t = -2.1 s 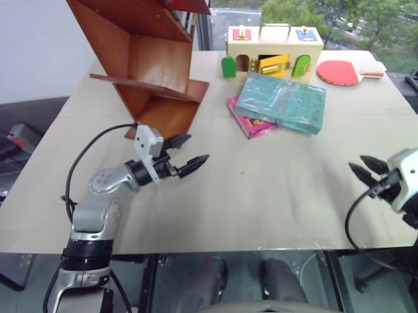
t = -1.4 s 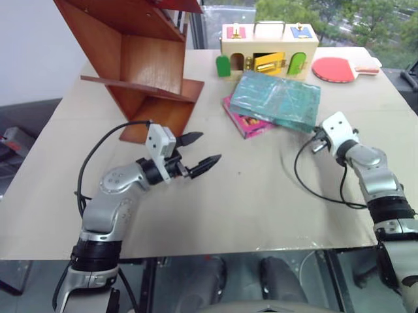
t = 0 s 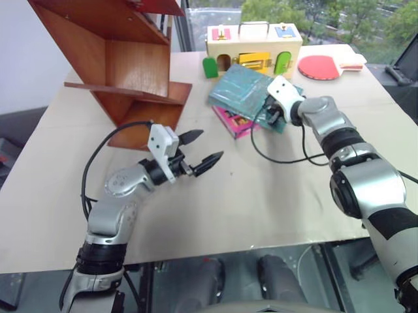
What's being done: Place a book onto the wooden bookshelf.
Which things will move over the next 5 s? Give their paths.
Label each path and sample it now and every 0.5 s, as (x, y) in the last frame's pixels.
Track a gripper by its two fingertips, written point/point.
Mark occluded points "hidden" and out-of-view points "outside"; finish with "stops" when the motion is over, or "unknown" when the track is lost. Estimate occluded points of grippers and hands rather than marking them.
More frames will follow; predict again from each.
teal book: (255, 97) (253, 96) (252, 94) (253, 94) (260, 101) (268, 102) (272, 103) (268, 102) (265, 102) (261, 100) (258, 100)
left gripper: (204, 130)/(223, 152) (201, 131)/(221, 152) (198, 131)/(218, 152) (196, 131)/(216, 151) (202, 134)/(221, 151) (237, 134)/(250, 140) (266, 129)/(274, 126) (243, 126)/(256, 129) (220, 123)/(238, 132) (202, 119)/(224, 137) (195, 117)/(217, 139)
right gripper: (264, 112)/(272, 104) (255, 116)/(262, 108) (244, 119)/(252, 110) (238, 118)/(245, 110) (242, 111)/(247, 106) (265, 129)/(275, 118) (295, 143)/(314, 124) (290, 122)/(304, 108) (285, 100)/(293, 91) (276, 93)/(282, 85) (275, 93)/(281, 85)

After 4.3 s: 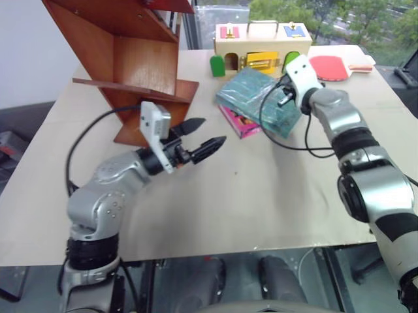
teal book: (262, 100) (259, 100) (256, 100) (251, 99) (245, 98) (245, 98) (247, 97) (248, 97) (249, 98) (237, 99) (239, 100)
left gripper: (205, 119)/(227, 136) (198, 118)/(219, 138) (191, 117)/(212, 140) (190, 115)/(211, 139) (189, 113)/(209, 137) (189, 112)/(209, 136) (176, 115)/(198, 139) (170, 115)/(193, 140) (176, 111)/(196, 136) (174, 115)/(195, 140) (172, 114)/(194, 139)
right gripper: (276, 93)/(282, 85) (276, 93)/(282, 85) (275, 93)/(281, 85) (280, 93)/(286, 85) (272, 111)/(278, 102) (265, 116)/(273, 107) (242, 120)/(249, 112) (242, 115)/(248, 107) (261, 92)/(267, 84) (255, 105)/(261, 97) (270, 97)/(278, 88)

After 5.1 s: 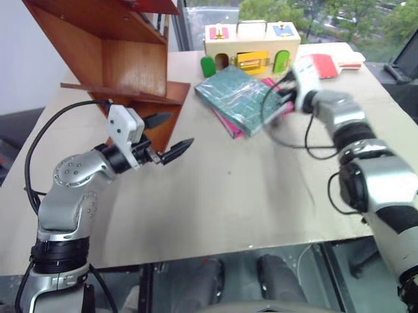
teal book: (240, 100) (234, 100) (230, 98) (227, 100) (231, 105) (231, 106) (229, 107) (228, 107) (231, 107) (229, 107) (227, 107)
left gripper: (172, 113)/(194, 138) (175, 114)/(197, 139) (172, 115)/(194, 139) (173, 114)/(195, 139) (171, 120)/(194, 144) (184, 116)/(203, 140) (189, 120)/(208, 143) (176, 125)/(197, 147) (186, 115)/(205, 138) (181, 116)/(201, 140) (184, 115)/(205, 138)
right gripper: (275, 94)/(283, 85) (270, 108)/(276, 99) (259, 104)/(265, 95) (232, 91)/(238, 83) (232, 111)/(239, 104) (236, 80)/(242, 74) (236, 106)/(242, 98) (230, 110)/(236, 102) (320, 109)/(323, 102) (300, 111)/(305, 105) (268, 102)/(268, 95)

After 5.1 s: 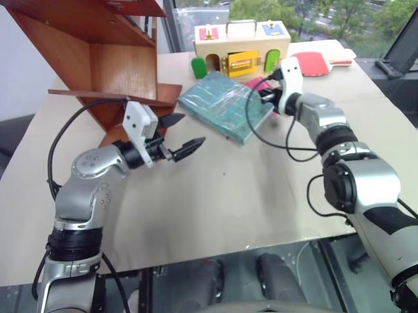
teal book: (226, 107) (227, 107) (232, 108) (237, 108) (241, 111) (247, 113) (249, 114) (256, 115) (270, 115) (287, 109) (281, 69)
left gripper: (185, 115)/(206, 138) (188, 117)/(208, 139) (190, 125)/(210, 146) (194, 122)/(213, 143) (199, 130)/(219, 142) (216, 130)/(231, 130) (235, 127)/(241, 119) (239, 126)/(243, 118) (248, 127)/(252, 121) (252, 122)/(256, 120) (225, 82)/(228, 90)
right gripper: (261, 100)/(259, 92) (241, 102)/(245, 95) (243, 119)/(250, 110) (255, 126)/(263, 114) (254, 125)/(267, 110) (263, 146)/(286, 123) (273, 161)/(299, 139) (280, 161)/(309, 141) (289, 167)/(318, 148) (301, 166)/(331, 146) (291, 167)/(316, 140)

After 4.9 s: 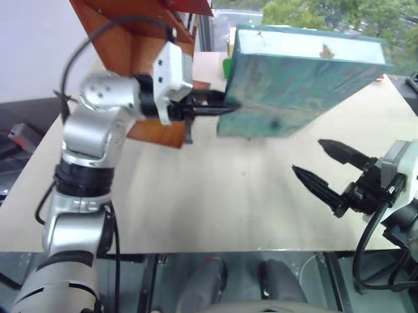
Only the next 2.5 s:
teal book: (297, 80) (219, 25) (160, 63) (134, 78) stops
left gripper: (238, 98)/(242, 106) (172, 18)/(175, 23) (160, 59)/(160, 69) (136, 58)/(138, 93) (173, 53)/(185, 99) (216, 118)/(232, 147)
right gripper: (292, 167)/(318, 141) (285, 165)/(306, 137) (265, 146)/(285, 114) (259, 142)/(278, 108) (268, 149)/(285, 118) (284, 181)/(306, 156)

